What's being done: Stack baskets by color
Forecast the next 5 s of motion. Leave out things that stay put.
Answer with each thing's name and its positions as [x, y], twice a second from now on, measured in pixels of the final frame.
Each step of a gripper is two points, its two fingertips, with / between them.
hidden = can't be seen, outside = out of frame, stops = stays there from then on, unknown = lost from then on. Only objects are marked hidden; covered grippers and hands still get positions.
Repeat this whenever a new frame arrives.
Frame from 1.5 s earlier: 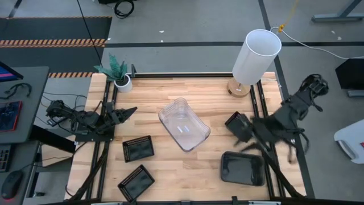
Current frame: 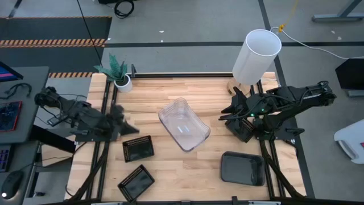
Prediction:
small black slotted basket: [136, 183] [136, 183] [136, 183] [136, 183] [136, 183] [136, 178] [133, 165] [131, 151] [135, 147] [138, 151] [139, 151]
robot's left gripper: [140, 133]/[140, 133] [134, 169]/[134, 170] [127, 183]/[128, 188] [127, 178]/[129, 182] [131, 174]/[133, 178] [132, 176]/[133, 178] [133, 172]/[133, 172] [131, 142]/[131, 142] [135, 137]/[135, 137] [139, 142]/[139, 142] [138, 141]/[140, 147]

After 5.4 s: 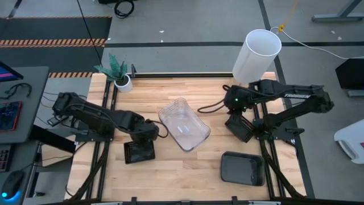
small black slotted basket: [241, 126] [241, 126] [241, 126] [241, 126] [240, 126] [237, 126] [230, 123] [224, 114] [217, 105] [213, 114] [212, 117]
robot's left gripper: [145, 142]/[147, 146] [154, 134]/[156, 138] [156, 132]/[158, 136] [155, 133]/[157, 137] [153, 135]/[155, 139] [153, 138]/[155, 141] [156, 139]/[157, 143] [172, 130]/[173, 134] [180, 120]/[181, 124] [193, 112]/[193, 117] [200, 122]/[198, 132]
robot's right gripper: [227, 114]/[228, 110] [231, 108]/[232, 104] [235, 115]/[235, 111] [235, 118]/[233, 113] [231, 119]/[228, 114] [229, 119]/[227, 115] [228, 117]/[228, 117] [229, 103]/[229, 103] [224, 97]/[224, 97] [221, 108]/[221, 108] [220, 112]/[221, 111]

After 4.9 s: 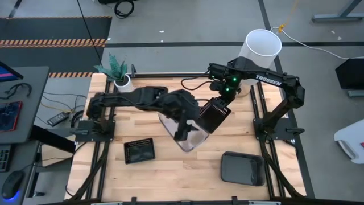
small black slotted basket: [213, 116] [209, 125] [209, 125] [209, 125] [209, 125] [209, 123] [209, 122] [209, 122] [206, 120] [197, 115] [174, 120]
robot's left gripper: [200, 121]/[199, 130] [198, 126]/[195, 137] [197, 133]/[194, 142] [197, 135]/[195, 139] [196, 132]/[193, 141] [200, 131]/[198, 139] [201, 131]/[199, 138] [199, 133]/[198, 135] [196, 132]/[196, 132] [191, 129]/[191, 129] [169, 129]/[169, 129]
robot's right gripper: [221, 110]/[221, 110] [218, 118]/[218, 118] [217, 118]/[217, 118] [217, 119]/[218, 119] [218, 118]/[218, 118] [218, 117]/[218, 117] [218, 116]/[218, 116] [217, 117]/[218, 117] [214, 114]/[216, 111] [209, 97]/[211, 93] [222, 86]/[223, 81]

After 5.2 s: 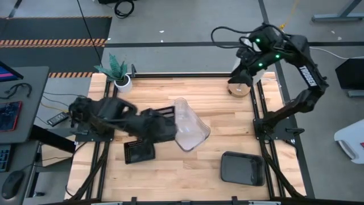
small black slotted basket: [161, 125] [151, 141] [143, 151] [140, 150] [136, 150] stops
robot's left gripper: [162, 139]/[162, 139] [155, 151]/[155, 151] [148, 153]/[149, 153] [152, 149]/[153, 149] [150, 150]/[150, 150] [149, 152]/[155, 152] [160, 141]/[165, 144] [162, 101]/[165, 103] [177, 97]/[177, 98] [166, 92]/[166, 92] [147, 94]/[147, 94]
robot's right gripper: [227, 84]/[229, 77] [232, 74]/[234, 67] [227, 82]/[227, 75] [232, 81]/[233, 74] [240, 82]/[241, 75] [241, 83]/[241, 76] [241, 95]/[240, 89] [240, 99]/[239, 96] [236, 96]/[236, 94] [231, 97]/[231, 97] [230, 100]/[229, 99]

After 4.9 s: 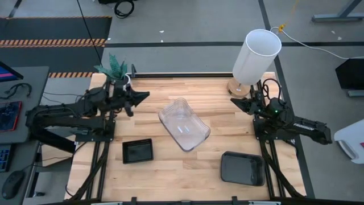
robot's left gripper: [150, 93]/[150, 93] [140, 97]/[140, 97] [138, 101]/[138, 101] [140, 107]/[140, 107] [143, 113]/[143, 113] [143, 113]/[143, 113] [143, 112]/[143, 112] [143, 114]/[143, 115] [146, 120]/[146, 121] stops
robot's right gripper: [230, 99]/[230, 98] [228, 105]/[228, 104] [226, 109]/[225, 109] [224, 112]/[224, 111] [224, 107]/[224, 107] [224, 108]/[224, 108] [224, 111]/[224, 111] [223, 112]/[223, 112] stops

